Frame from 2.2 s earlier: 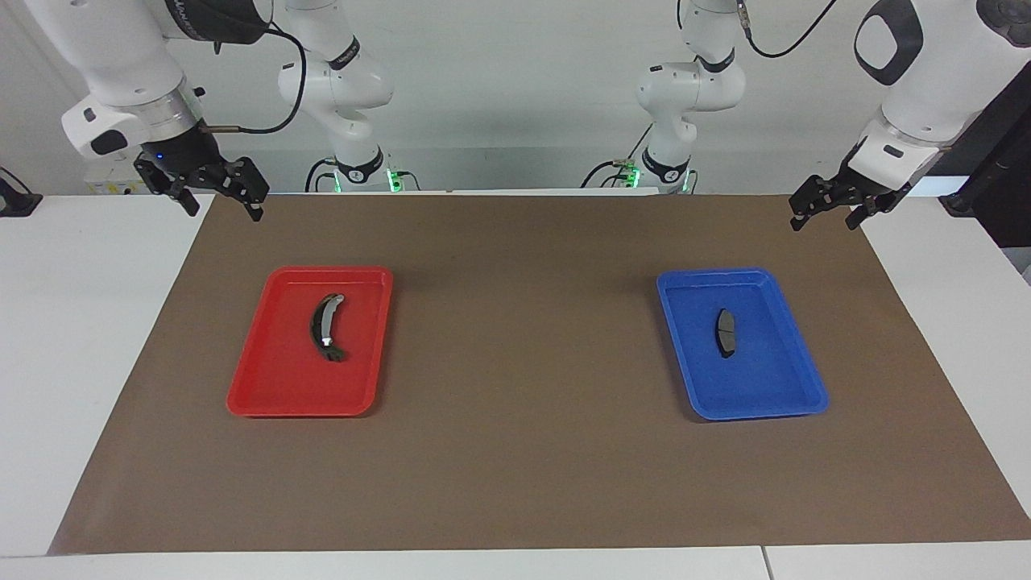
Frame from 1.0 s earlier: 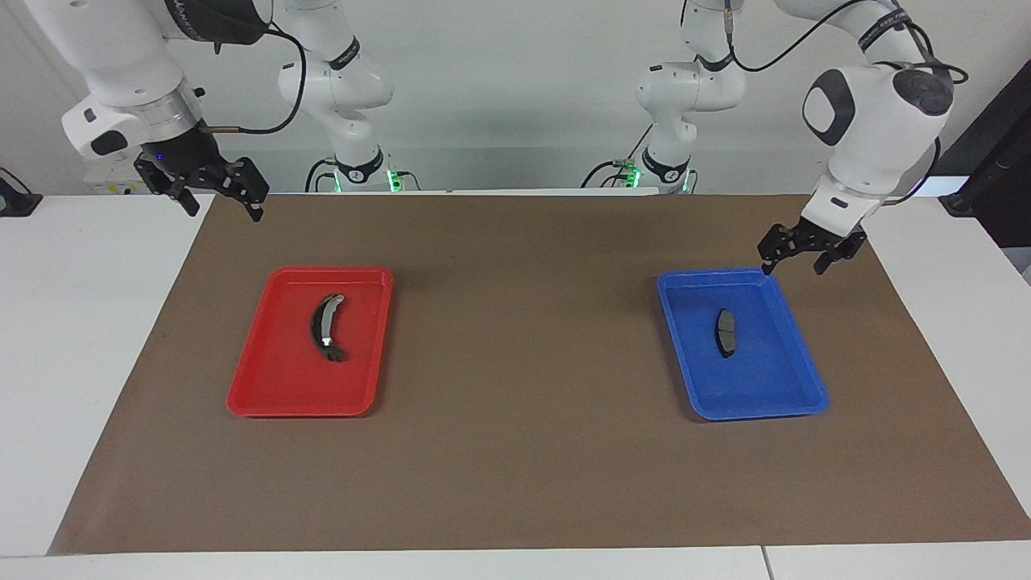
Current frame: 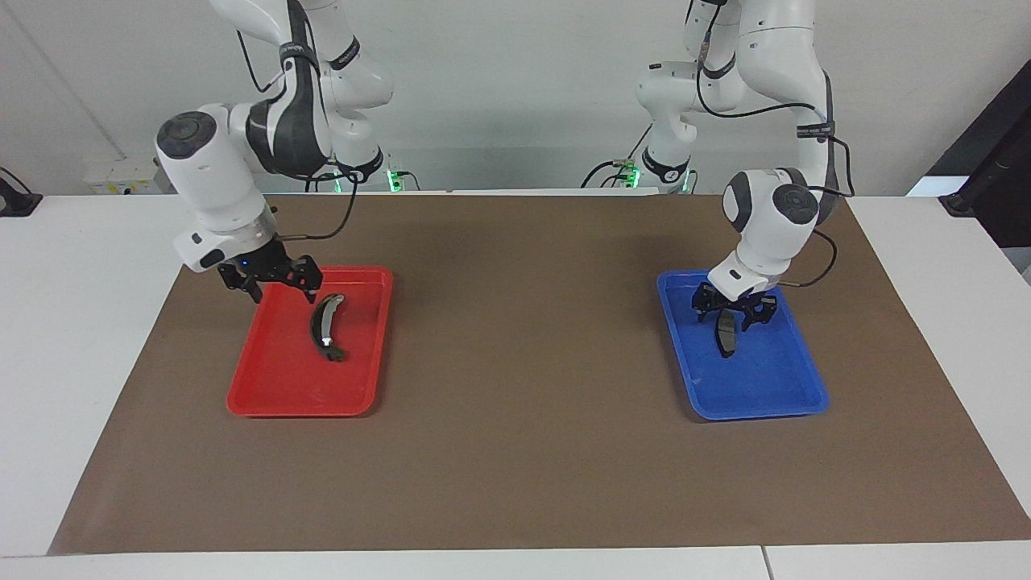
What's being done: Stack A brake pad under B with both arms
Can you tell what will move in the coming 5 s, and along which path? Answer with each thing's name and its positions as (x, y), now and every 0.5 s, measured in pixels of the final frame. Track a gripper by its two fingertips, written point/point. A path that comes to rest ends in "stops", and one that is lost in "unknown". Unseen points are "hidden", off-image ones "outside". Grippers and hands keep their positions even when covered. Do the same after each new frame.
small dark brake pad: (727, 332) (726, 332) (719, 332) (643, 335) (565, 351) (544, 348) stops
curved gray brake shoe: (327, 327) (327, 327) (327, 327) (327, 327) (327, 327) (325, 325) (374, 336) (445, 353) (505, 355) (532, 353) (540, 352)
robot's left gripper: (704, 321)/(744, 329) (711, 325)/(734, 330) (716, 322)/(733, 326) (634, 325)/(652, 326) (550, 345)/(567, 344) (528, 341)/(549, 341) (597, 325)/(641, 318) (717, 310)/(762, 304) (831, 242)/(879, 235) (838, 229)/(885, 222) (824, 231)/(872, 226)
robot's right gripper: (257, 297)/(307, 298) (297, 322)/(344, 319) (293, 327)/(338, 324) (300, 328)/(342, 325) (310, 330)/(336, 326) (311, 328)/(331, 325) (338, 326)/(360, 324) (424, 348)/(446, 347) (485, 356)/(506, 354) (515, 350)/(535, 349) (520, 351)/(540, 350)

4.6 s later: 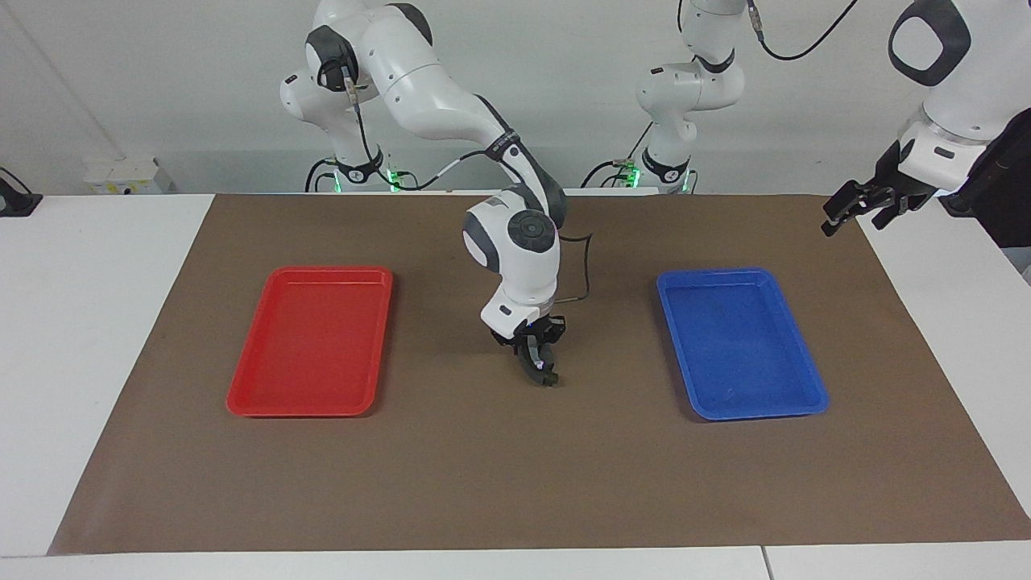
robot's right gripper: (517, 352)/(537, 351) (522, 351)/(542, 350) (523, 355)/(543, 353) (522, 355)/(542, 353) (519, 353)/(541, 352) (508, 348)/(551, 346) (493, 345)/(539, 345) (372, 338)/(422, 348) (232, 283)/(284, 295) (204, 214)/(261, 222) (209, 209)/(266, 217)

